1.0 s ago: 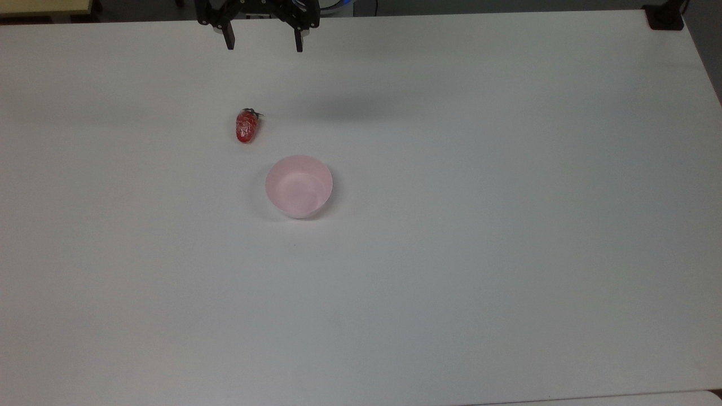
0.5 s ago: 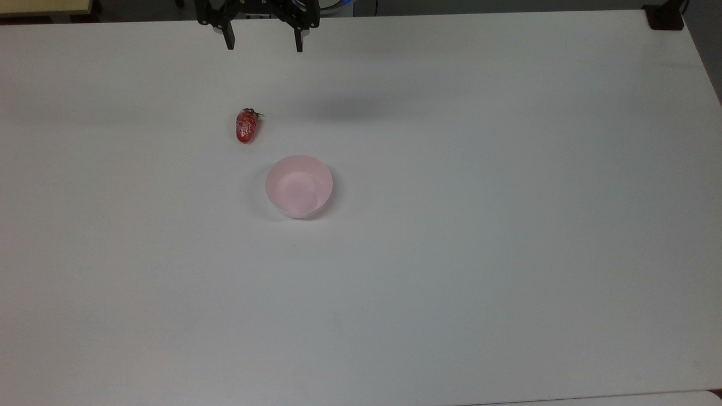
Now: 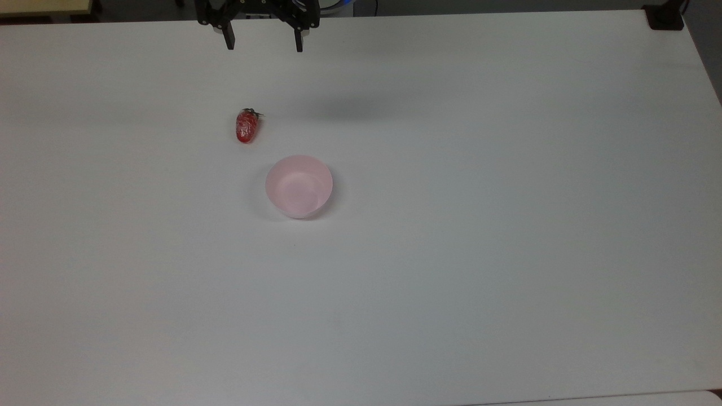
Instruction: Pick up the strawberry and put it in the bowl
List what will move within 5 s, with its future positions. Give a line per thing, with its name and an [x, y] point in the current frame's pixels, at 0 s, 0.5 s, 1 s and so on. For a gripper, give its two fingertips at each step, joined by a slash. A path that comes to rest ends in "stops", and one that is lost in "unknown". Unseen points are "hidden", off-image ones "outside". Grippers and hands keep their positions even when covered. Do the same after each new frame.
red strawberry: [248, 125] [248, 125] [248, 125] [248, 125] [248, 125] [248, 125] [247, 126] [252, 135] [267, 153] [300, 185] [285, 187]
gripper: [234, 45]/[296, 47] [234, 45]/[296, 47] [234, 43]/[295, 43] [208, 56]/[262, 54] [222, 109]/[269, 114] [222, 119]/[264, 126] [238, 131]/[259, 136] [236, 138]/[255, 142] [258, 157]/[279, 161] [287, 187]/[317, 192] [271, 166]/[321, 176]

